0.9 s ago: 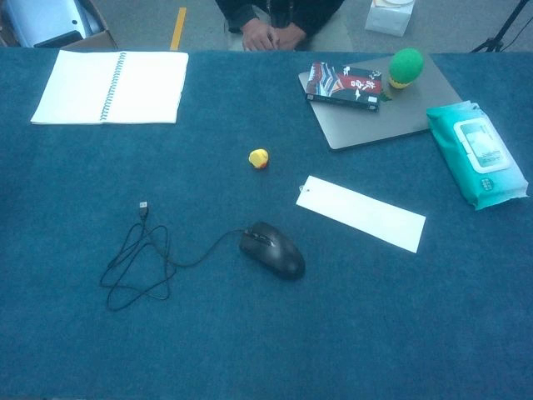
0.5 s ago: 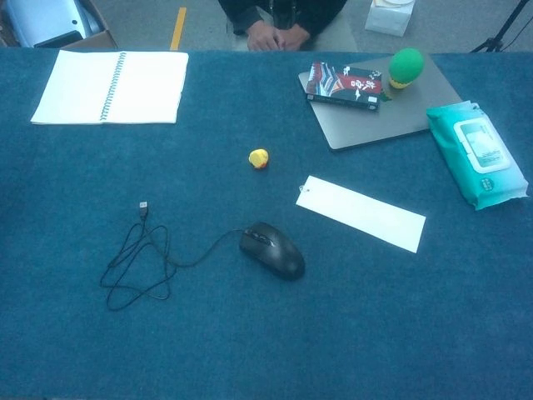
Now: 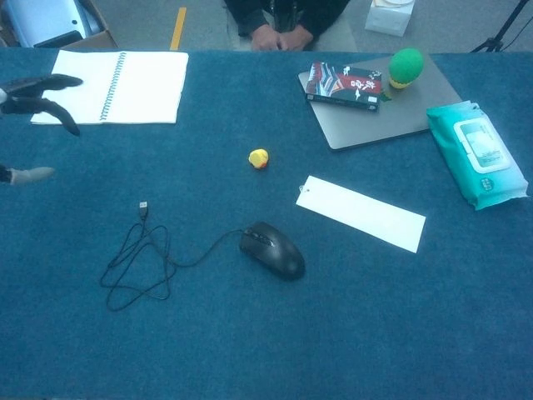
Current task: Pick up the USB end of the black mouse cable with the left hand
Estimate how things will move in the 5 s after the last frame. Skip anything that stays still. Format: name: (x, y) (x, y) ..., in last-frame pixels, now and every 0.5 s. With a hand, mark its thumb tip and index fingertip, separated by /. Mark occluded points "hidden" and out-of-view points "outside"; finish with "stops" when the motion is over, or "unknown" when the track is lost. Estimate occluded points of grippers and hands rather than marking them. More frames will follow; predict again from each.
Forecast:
USB plug of black mouse cable: (143, 211) (143, 211) (143, 211) (143, 211) (143, 211) (143, 211) (143, 211) (141, 212) (139, 213) (135, 212) (129, 192)
left robot hand: (54, 171)/(78, 135) (115, 197)/(134, 177) (143, 208)/(161, 198) (141, 213)/(158, 206) (136, 215)/(154, 208) (134, 216)/(151, 209) (135, 217)/(148, 210) (135, 218)/(144, 211) (134, 219)/(142, 213) (131, 219)/(138, 212) (126, 200)/(131, 192)
human hand on the right: (281, 37)/(286, 51) (293, 37)/(293, 47) outside outside outside outside outside outside outside outside outside

